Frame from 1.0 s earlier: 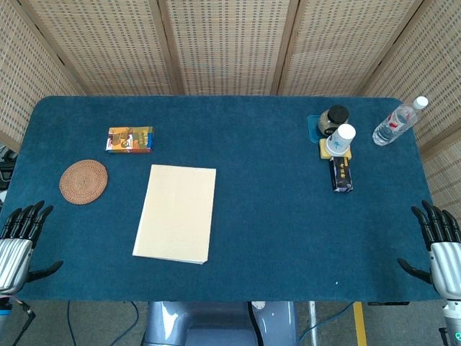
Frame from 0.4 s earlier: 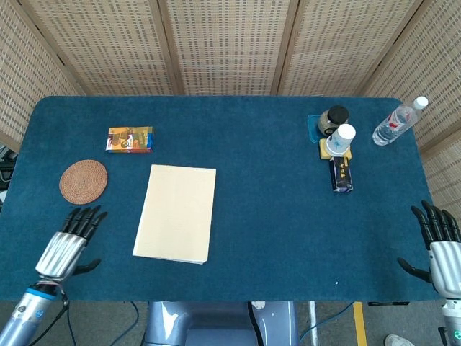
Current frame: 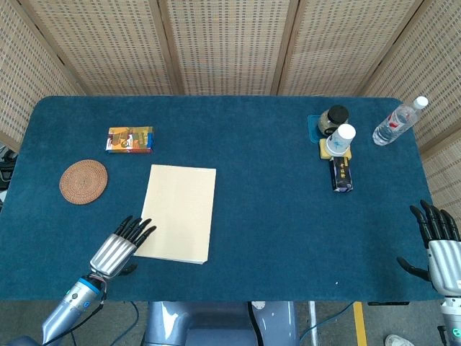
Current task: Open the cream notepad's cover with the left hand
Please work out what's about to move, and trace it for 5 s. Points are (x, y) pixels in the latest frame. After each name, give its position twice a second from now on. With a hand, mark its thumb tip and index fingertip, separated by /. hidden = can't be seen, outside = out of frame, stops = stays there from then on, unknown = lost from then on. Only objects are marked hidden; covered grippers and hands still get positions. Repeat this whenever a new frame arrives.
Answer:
cream notepad: (176, 213) (176, 213) (176, 213) (181, 209) (184, 205) (186, 203) (186, 205) (182, 223) (177, 248) (171, 250) (160, 227)
left robot hand: (136, 265)/(156, 227) (142, 260)/(161, 223) (143, 257)/(161, 221) (146, 248)/(161, 215) (150, 238)/(164, 202) (154, 229)/(166, 199) (156, 225)/(162, 215) (153, 245)/(156, 241) (145, 272)/(150, 266) (131, 239)/(128, 228) (111, 178)/(97, 167)
right robot hand: (398, 258)/(411, 206) (398, 258)/(412, 206) (399, 258)/(413, 205) (398, 258)/(412, 206) (398, 258)/(411, 206) (397, 258)/(410, 206) (396, 259)/(409, 206) (394, 259)/(406, 207) (393, 260)/(403, 208) stops

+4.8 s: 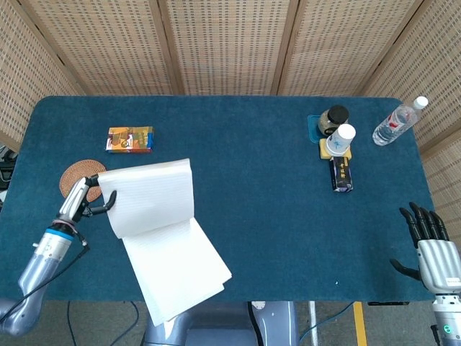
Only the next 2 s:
cream notepad: (163, 236) (155, 213) (155, 208) stops
left robot hand: (115, 192)/(101, 180) (103, 156)/(91, 149) (89, 141)/(58, 115) (72, 162)/(33, 114) (62, 219)/(37, 164)

